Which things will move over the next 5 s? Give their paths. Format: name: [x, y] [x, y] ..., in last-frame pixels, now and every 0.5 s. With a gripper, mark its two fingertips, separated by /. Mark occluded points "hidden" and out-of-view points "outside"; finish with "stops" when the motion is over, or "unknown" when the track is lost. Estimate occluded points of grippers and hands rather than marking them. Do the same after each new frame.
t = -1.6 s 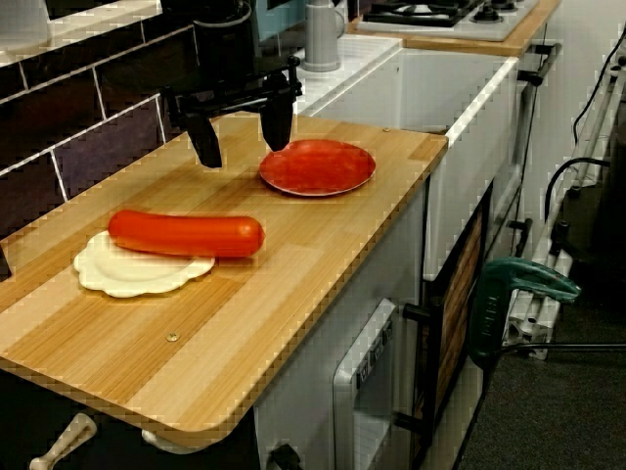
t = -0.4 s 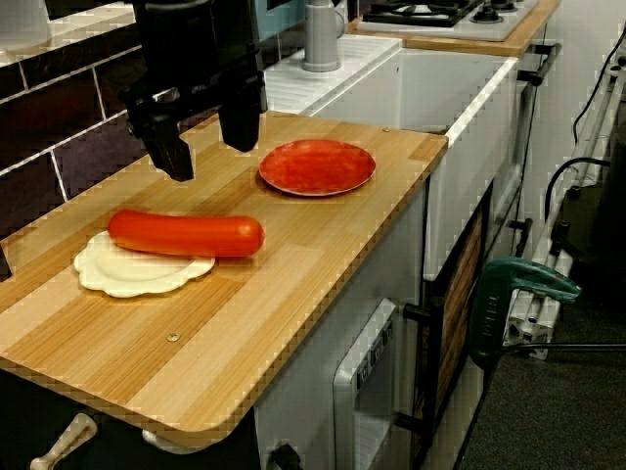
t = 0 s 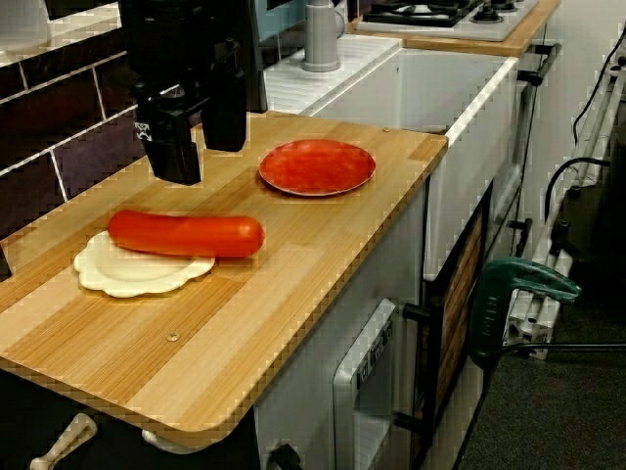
red toy sausage: [186, 235] [186, 235] [186, 235] [186, 235] [186, 235] [186, 235] [186, 235] [187, 224] [196, 167] [204, 110] [234, 106]
black robot gripper: [182, 182]/[226, 150] [187, 203]/[232, 168] [192, 225]/[237, 187] [197, 243]/[241, 203] [201, 249]/[241, 208] [205, 255]/[241, 212] [216, 260]/[246, 224] [227, 254]/[252, 224] [227, 203]/[256, 176] [228, 151]/[260, 128] [248, 146]/[285, 126]

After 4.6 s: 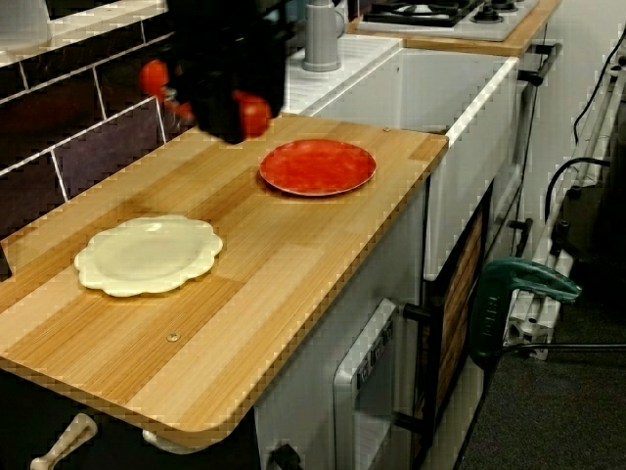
red toy sausage: [205, 99] [241, 108] [276, 117] [312, 125] [313, 136] [306, 146] stops
black robot gripper: [228, 141]/[261, 118] [254, 147]/[291, 128] [279, 153]/[320, 138] [305, 158]/[349, 148] [298, 161]/[349, 148] [284, 163]/[340, 145] [275, 158]/[335, 139] [274, 143]/[334, 127] [274, 128]/[334, 116] [271, 133]/[328, 121] [267, 138]/[323, 126]

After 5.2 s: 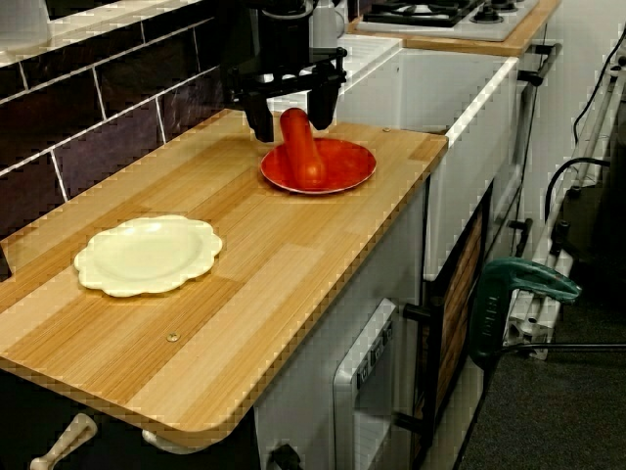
red toy sausage: [303, 149] [302, 148] [301, 146] [294, 135] [284, 116] [234, 129] [158, 164] [174, 203] [178, 236] [179, 240] [190, 232]
black robot gripper: [266, 140]/[321, 128] [267, 148]/[314, 135] [268, 156]/[307, 142] [260, 149]/[296, 136] [247, 134]/[282, 120] [191, 148]/[229, 132] [107, 183]/[149, 162] [120, 221]/[160, 196] [120, 247]/[165, 215] [103, 253]/[158, 212] [90, 258]/[150, 211]

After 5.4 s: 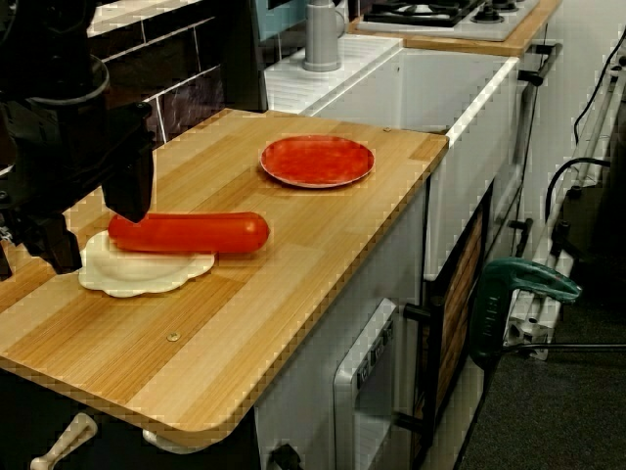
red toy sausage: [190, 232] [190, 232] [190, 232] [190, 232] [190, 232] [190, 232] [199, 228] [210, 223] [223, 215] [239, 203] [253, 192]
cream scalloped plate: [148, 256] [148, 256] [148, 256] [148, 256] [148, 256] [148, 256] [158, 251] [170, 245] [187, 235] [207, 220] [223, 208]
black robot gripper: [68, 271]/[133, 220] [34, 297]/[96, 252] [0, 323]/[60, 284] [3, 330]/[81, 292] [4, 332]/[83, 296] [5, 335]/[85, 300] [24, 334]/[101, 298] [49, 331]/[120, 295] [80, 321]/[145, 285] [116, 298]/[175, 265] [136, 282]/[192, 250]

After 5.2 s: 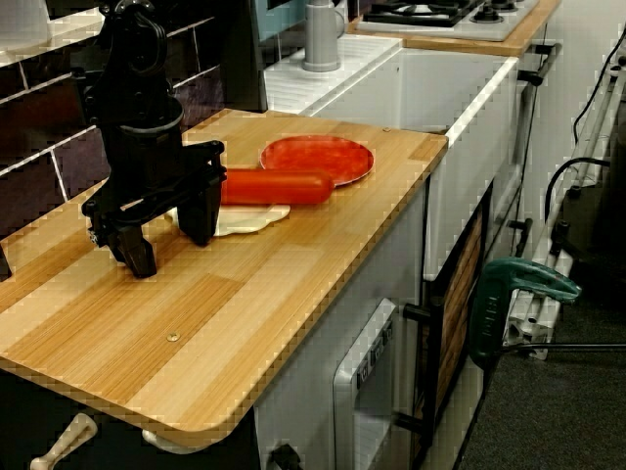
red toy sausage: [259, 187] [260, 187] [260, 187] [261, 187] [261, 187] [261, 187] [261, 187] [258, 176] [252, 159] [281, 137] [309, 116]
black robot gripper: [145, 276]/[200, 244] [167, 238]/[218, 206] [189, 200]/[237, 167] [211, 161]/[256, 129] [226, 146]/[266, 115] [227, 173]/[264, 141] [228, 201]/[263, 168] [225, 199]/[256, 169] [219, 179]/[246, 154] [246, 153]/[276, 132] [274, 126]/[306, 110]

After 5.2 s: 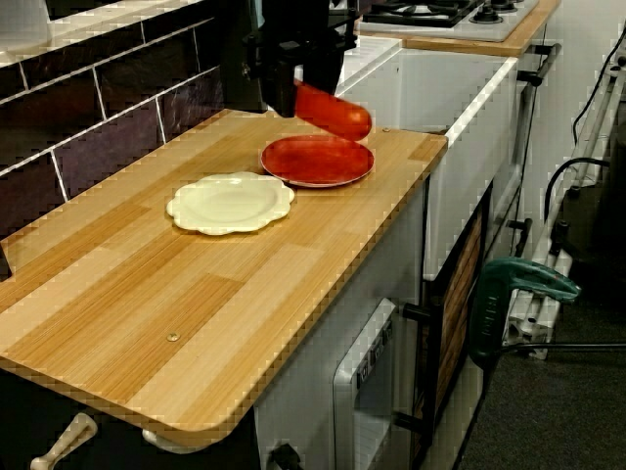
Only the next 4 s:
red toy sausage: [321, 108] [332, 128] [331, 139] [326, 149] [322, 158] stops
black robot gripper: [285, 116]/[318, 101] [298, 131]/[332, 118] [284, 130]/[323, 114] [264, 124]/[309, 104] [244, 118]/[294, 95] [203, 122]/[255, 96] [191, 125]/[244, 99] [222, 126]/[275, 104] [252, 128]/[306, 109]

